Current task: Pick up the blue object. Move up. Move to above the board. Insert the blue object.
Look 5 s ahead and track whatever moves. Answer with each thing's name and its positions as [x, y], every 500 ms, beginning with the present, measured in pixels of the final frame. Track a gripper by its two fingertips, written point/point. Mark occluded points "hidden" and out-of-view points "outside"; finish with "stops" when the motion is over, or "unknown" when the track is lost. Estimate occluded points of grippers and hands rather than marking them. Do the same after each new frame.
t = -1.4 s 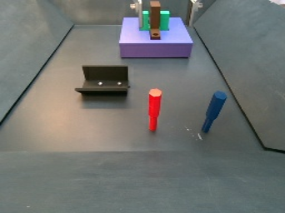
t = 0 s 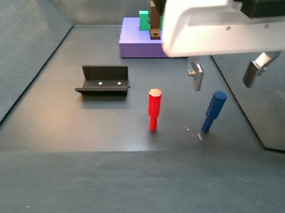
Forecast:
blue hexagonal peg: [214, 111] [214, 111] [214, 111] [214, 111] [216, 112] [217, 110] [218, 108] [220, 103] [236, 69] hidden hidden
gripper: [196, 86]/[244, 84] [206, 96]/[255, 95] [193, 99]/[242, 99] [195, 98]/[242, 100] [205, 104]/[226, 105] [206, 103]/[226, 104] [208, 101]/[228, 101] [210, 98]/[230, 98] [219, 67]/[243, 68] outside outside

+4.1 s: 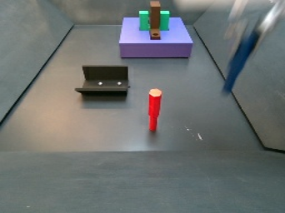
blue hexagonal peg: [240, 61] hidden hidden hidden hidden hidden [154, 1] [153, 3] [153, 4] stops
gripper: [225, 54]/[250, 54] outside outside outside outside outside outside outside outside stops

